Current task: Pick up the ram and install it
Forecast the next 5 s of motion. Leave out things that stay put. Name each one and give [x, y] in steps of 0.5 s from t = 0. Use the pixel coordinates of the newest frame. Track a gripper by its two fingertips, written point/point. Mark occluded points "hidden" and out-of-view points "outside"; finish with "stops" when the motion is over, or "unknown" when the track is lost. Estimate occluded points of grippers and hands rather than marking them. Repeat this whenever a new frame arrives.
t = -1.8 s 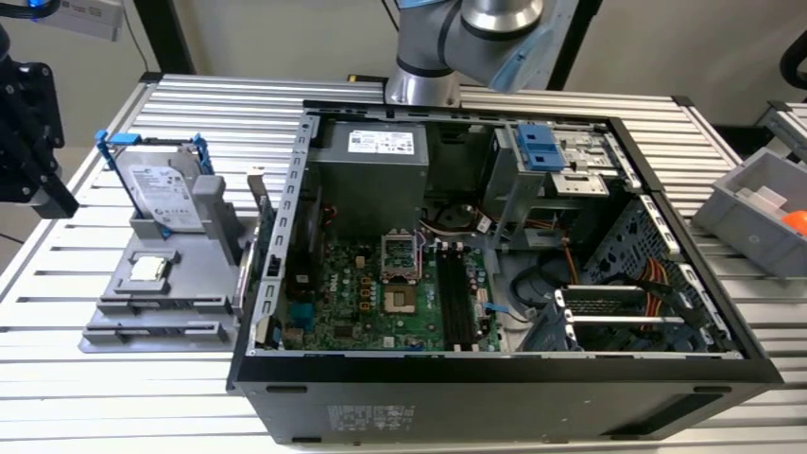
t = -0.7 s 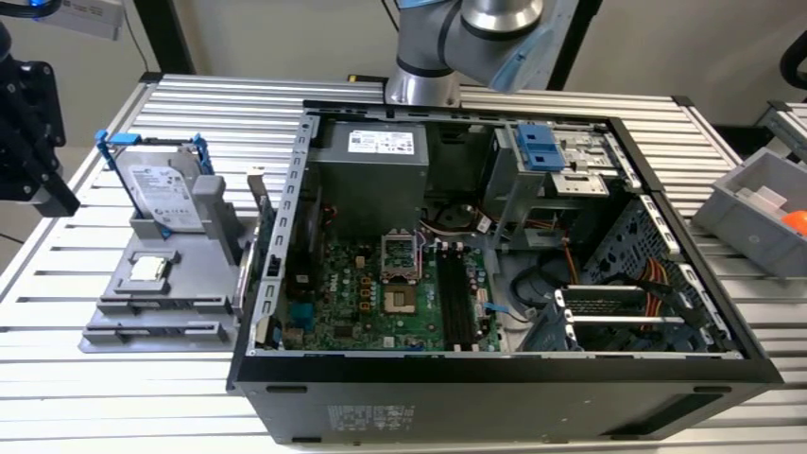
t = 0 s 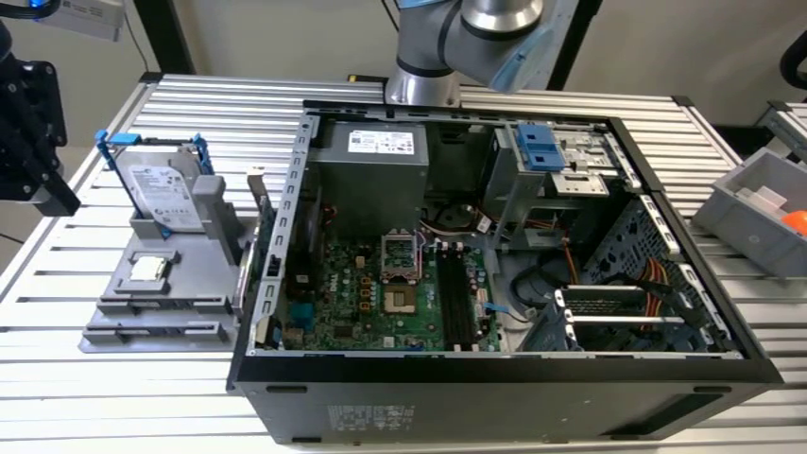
gripper: [65, 207]/[65, 207] [65, 207]/[65, 207] [78, 157]/[30, 241] [78, 157]/[30, 241] [78, 157]/[30, 241] [79, 156]/[32, 240] [83, 157]/[37, 240] [85, 159]/[39, 242] [86, 161]/[41, 243] [87, 164]/[43, 246] [89, 166]/[45, 248]

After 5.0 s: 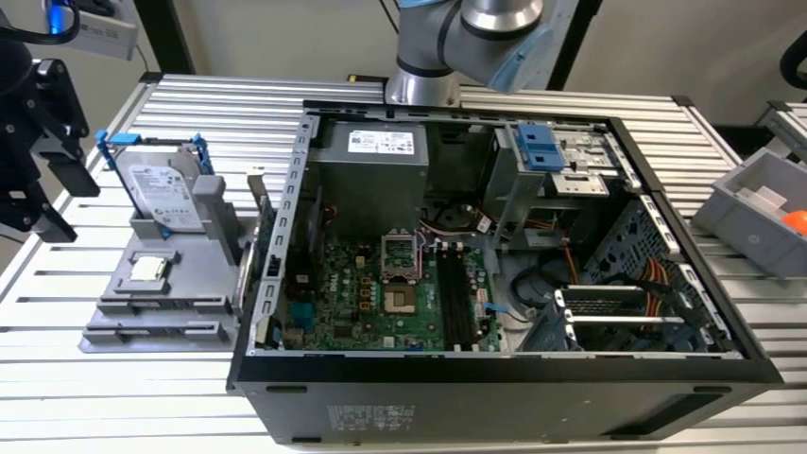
gripper: [89, 166]/[45, 248] [90, 168]/[47, 250] [92, 171]/[49, 252] [93, 172]/[51, 253] [95, 174]/[53, 255] [96, 177]/[54, 258] [98, 181]/[56, 262] [99, 184]/[59, 264] [101, 186]/[60, 266] stops

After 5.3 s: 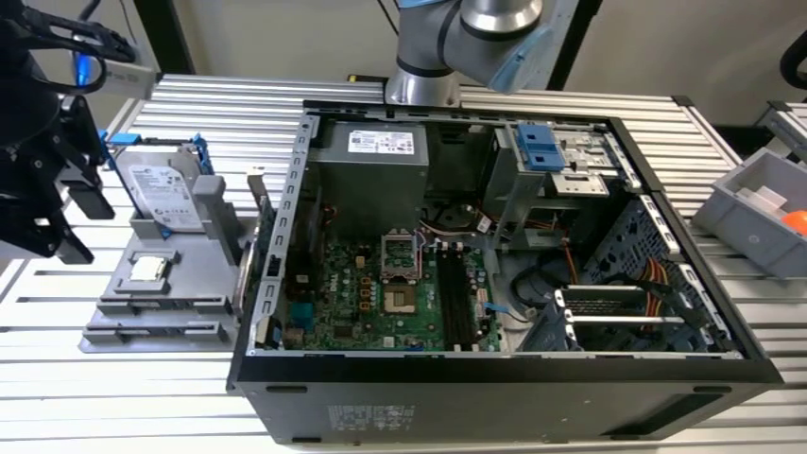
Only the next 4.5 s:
gripper: [104, 191]/[65, 271] [106, 193]/[67, 273] [107, 195]/[69, 275] [109, 197]/[70, 277] [110, 200]/[72, 279] [112, 202]/[75, 281] [113, 204]/[77, 283] [115, 207]/[79, 285] stops

